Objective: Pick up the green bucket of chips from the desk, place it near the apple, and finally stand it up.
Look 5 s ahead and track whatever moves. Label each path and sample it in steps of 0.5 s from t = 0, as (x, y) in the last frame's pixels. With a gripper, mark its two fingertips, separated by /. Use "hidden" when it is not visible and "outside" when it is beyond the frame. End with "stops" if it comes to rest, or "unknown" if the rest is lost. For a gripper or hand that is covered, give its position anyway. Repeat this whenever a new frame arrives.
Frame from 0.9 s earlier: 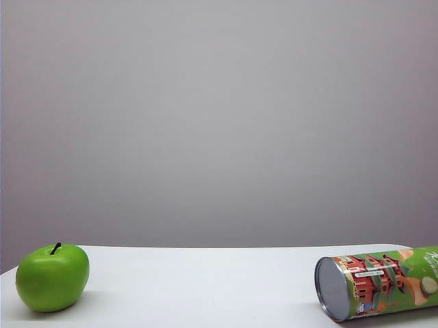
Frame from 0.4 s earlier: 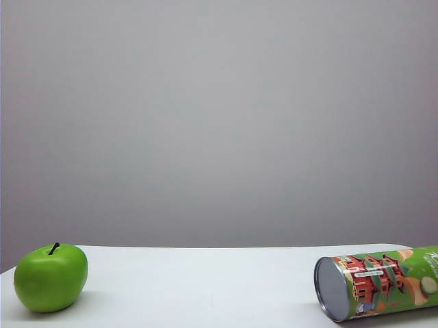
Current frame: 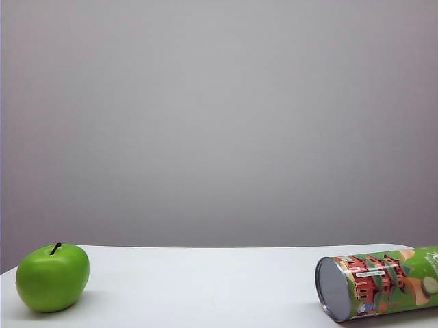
green chips can with yellow lid: (397, 281) (397, 281) (397, 281) (397, 281) (397, 281) (397, 281) (396, 281) (376, 270) (329, 157) (264, 142) (207, 150)
robot's left gripper: outside outside outside (163, 16)/(163, 16) (164, 17)/(164, 17) (164, 17)/(164, 17) (165, 19)/(165, 19) (165, 18)/(165, 18) (165, 18)/(165, 18) outside (113, 7)/(113, 7)
robot's right gripper: outside outside (428, 62)/(429, 62) (428, 190)/outside (412, 191)/outside (425, 240)/outside (413, 267)/outside (401, 260)/(433, 286) (333, 133)/(346, 159) (254, 96)/(268, 112) (186, 103)/(207, 106)

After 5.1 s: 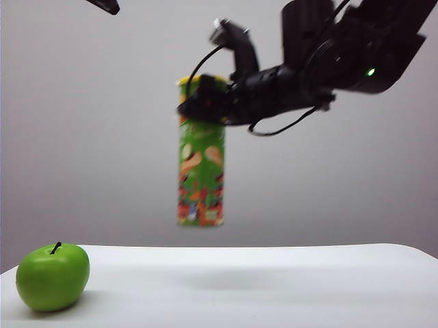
green chips can with yellow lid: (202, 151) (164, 190) (145, 219) (140, 222) stops
robot's left gripper: (111, 9)/(111, 9) (62, 1)/(62, 1) (62, 3)/(62, 3) (66, 1)/(66, 1) (66, 4)/(66, 4) (63, 8)/(63, 8) (37, 7)/(37, 7) outside outside outside outside
robot's right gripper: (178, 109)/(199, 111) (140, 140)/(164, 143) (118, 168)/(144, 168) (109, 173)/(140, 172) (103, 197)/(145, 195) (117, 208)/(160, 210) (163, 157)/(197, 167) (255, 32)/(256, 32) outside outside outside

